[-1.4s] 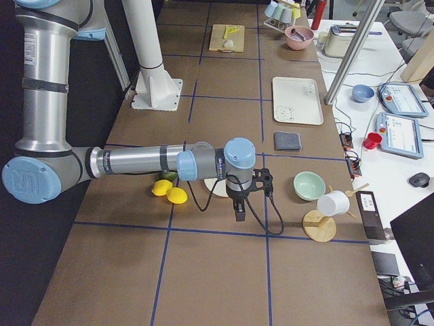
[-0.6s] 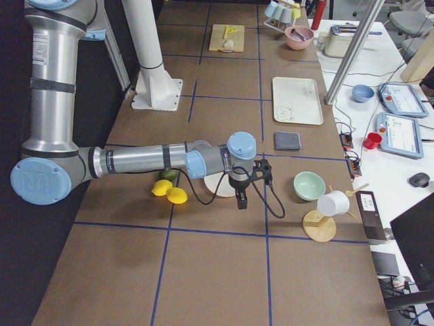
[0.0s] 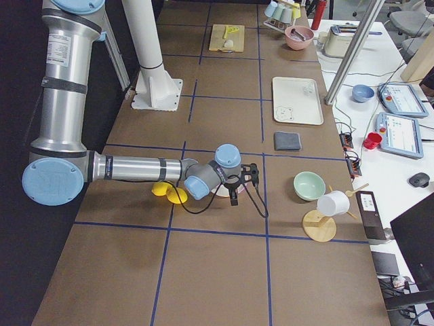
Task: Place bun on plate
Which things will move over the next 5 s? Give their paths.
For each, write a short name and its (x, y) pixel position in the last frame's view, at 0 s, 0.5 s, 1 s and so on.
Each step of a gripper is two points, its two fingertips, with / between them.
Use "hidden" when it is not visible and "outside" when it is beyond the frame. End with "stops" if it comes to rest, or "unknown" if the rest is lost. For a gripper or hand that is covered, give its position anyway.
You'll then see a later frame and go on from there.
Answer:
round cream plate: (224, 181) (224, 177) (225, 173) (227, 163) (236, 131) (244, 99) (239, 93) (235, 92) stops
robot's right gripper: (233, 182)/(235, 201) (227, 186)/(228, 204) (226, 194)/(226, 199) (230, 182)/(231, 184) (247, 144)/(247, 145) (244, 112)/(244, 112) (236, 103)/(236, 104) (235, 101)/(234, 106) (245, 101)/(242, 115) (259, 114)/(259, 129) (259, 148)/(264, 164)

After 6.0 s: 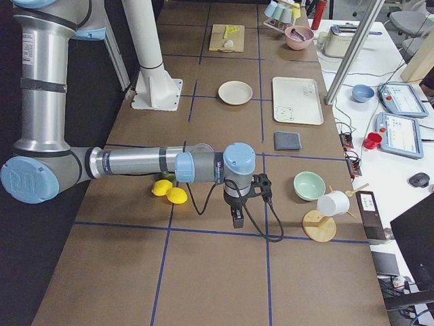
small white bun: (229, 44) (229, 44) (229, 44) (229, 44) (229, 44) (229, 44) (229, 46) (233, 57) (236, 68) (236, 79) (234, 89)
robot's left gripper: outside outside (250, 11)/(247, 16) (238, 29)/(237, 35) (232, 36)/(231, 43) (230, 40)/(230, 45) (230, 41)/(230, 44) (233, 41)/(233, 44) (238, 59)/(238, 63) (237, 83)/(238, 87) (234, 90)/(235, 95)

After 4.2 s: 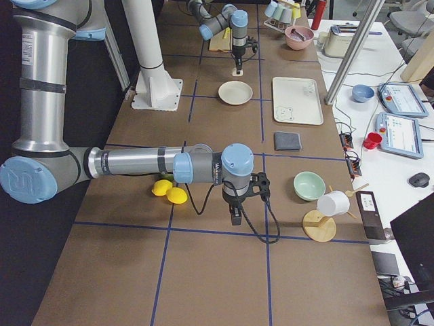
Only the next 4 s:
small white bun: (237, 72) (235, 82) (233, 93) stops
robot's left gripper: (238, 68)/(239, 71) (236, 88)/(237, 92) (234, 88)/(235, 95) (238, 62)/(238, 71) (249, 18)/(245, 25) outside/(246, 0) outside stops

